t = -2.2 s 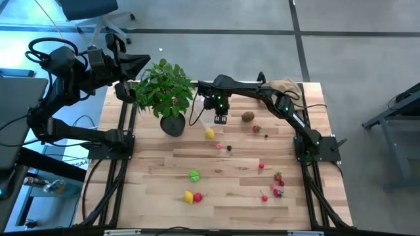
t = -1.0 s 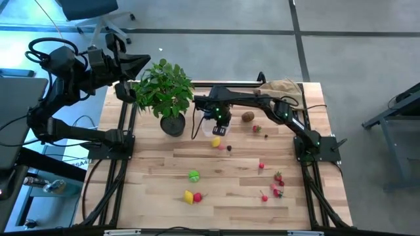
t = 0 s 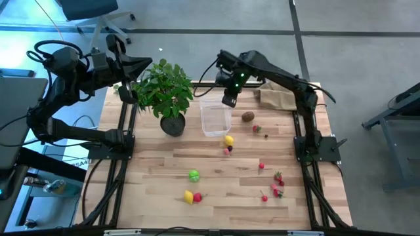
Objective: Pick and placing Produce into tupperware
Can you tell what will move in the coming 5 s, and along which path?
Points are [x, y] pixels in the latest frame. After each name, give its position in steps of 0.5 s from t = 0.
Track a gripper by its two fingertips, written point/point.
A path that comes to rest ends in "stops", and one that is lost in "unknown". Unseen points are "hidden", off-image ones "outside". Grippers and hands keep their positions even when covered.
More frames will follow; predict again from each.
yellow lemon: [228, 140] [233, 136] [236, 132] [237, 129] [238, 124] [238, 120] stops
potted green plant: [165, 96] [165, 96] [165, 96] [165, 96] [165, 96] [165, 96] [165, 96] [165, 96] [164, 94] [163, 92] [161, 89]
robot's left gripper: [152, 59]/[152, 59] [148, 59]/[148, 59] [132, 53]/[132, 53] [143, 100]/[143, 100] [157, 132]/[157, 132] [174, 159]/[174, 159] [188, 161]/[188, 161] [184, 153]/[184, 153] [188, 155]/[188, 155] [188, 152]/[188, 152] [187, 145]/[187, 145]
robot's right gripper: [226, 100]/[226, 100] [232, 92]/[232, 92] [241, 107]/[241, 107] [250, 111]/[250, 111] [251, 108]/[251, 108] [252, 110]/[252, 110] [254, 111]/[254, 111] stops

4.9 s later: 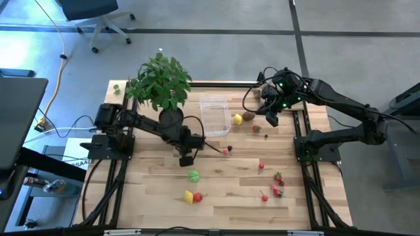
potted green plant: [162, 90] [159, 84] [156, 78] [149, 72] stops
robot's left gripper: [187, 147]/[187, 147] [186, 138]/[186, 138] [184, 131]/[184, 131] [182, 125]/[182, 125] [189, 130]/[189, 130] [202, 134]/[202, 134] [194, 127]/[194, 127] [176, 119]/[176, 119] [168, 117]/[168, 117] stops

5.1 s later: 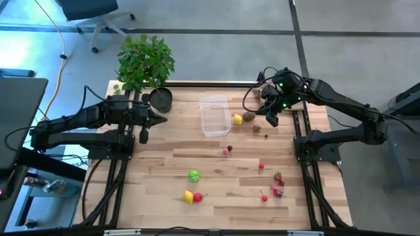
robot's right gripper: [255, 114]/[255, 114] [256, 115]/[256, 115] [258, 118]/[258, 118] [247, 127]/[247, 127] [244, 127]/[244, 127] [251, 117]/[251, 116] [251, 115]/[252, 109] [248, 110]/[248, 104] [250, 111]/[250, 104] [251, 116]/[251, 107] [250, 120]/[249, 111]

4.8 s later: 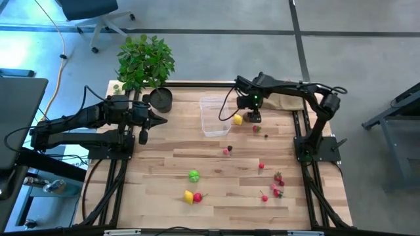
brown kiwi: [249, 116] [249, 116] [247, 117] [246, 117] [245, 114] [236, 102] [226, 106] [217, 111] [212, 114] stops
robot's right gripper: [250, 118]/[250, 110] [249, 121]/[248, 113] [247, 123]/[246, 114] [247, 122]/[246, 115] [248, 122]/[248, 115] [236, 107]/[237, 100] [213, 85]/[214, 76] [210, 112]/[210, 104] [213, 122]/[213, 115] stops

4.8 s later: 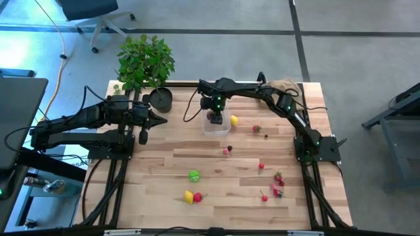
yellow lemon: [234, 120] [238, 119] [241, 119] [243, 117] [241, 118] [237, 119] [235, 120] [237, 120] [242, 118] [242, 118] [239, 120]
robot's right gripper: [213, 121]/[214, 113] [214, 121]/[214, 113] [213, 111]/[214, 102] [223, 98]/[227, 90] [228, 98]/[234, 92] [226, 103]/[232, 96] [209, 116]/[214, 107] [203, 118]/[206, 111] [228, 116]/[230, 112] [244, 111]/[248, 108] [245, 110]/[249, 107]

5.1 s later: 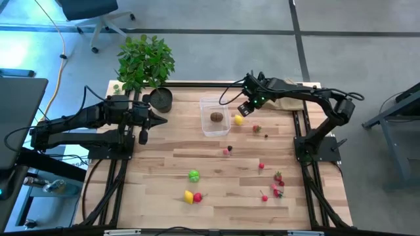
yellow lemon: [238, 120] [234, 120] [235, 120] [235, 120] [235, 120] [237, 120] [238, 120] [240, 120] [237, 111] [219, 114] [215, 121]
robot's right gripper: [245, 110]/[249, 107] [242, 109]/[248, 106] [235, 116]/[242, 111] [231, 122]/[238, 118] [233, 122]/[240, 118] [232, 124]/[239, 120] [233, 124]/[239, 120] [234, 123]/[240, 121] [225, 114]/[230, 110] [214, 119]/[217, 113] [214, 131]/[215, 124]

